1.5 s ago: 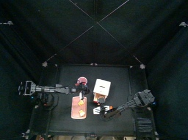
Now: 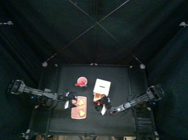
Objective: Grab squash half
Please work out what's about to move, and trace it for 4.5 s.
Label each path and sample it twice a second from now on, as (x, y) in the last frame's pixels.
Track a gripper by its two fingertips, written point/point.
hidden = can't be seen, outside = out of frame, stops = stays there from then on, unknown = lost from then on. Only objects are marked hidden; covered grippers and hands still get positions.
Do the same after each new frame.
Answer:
robot's left gripper: (77, 100)/(77, 107) (81, 101)/(80, 108) (80, 101)/(79, 108) (84, 97)/(83, 104) (82, 99)/(84, 105) (81, 99)/(84, 105) (80, 100)/(83, 106) (80, 101)/(84, 107) stops
robot's right gripper: (94, 108)/(97, 102) (99, 119)/(100, 111) (102, 119)/(103, 111) (102, 117)/(104, 110) (102, 117)/(104, 109) (101, 116)/(103, 109) stops

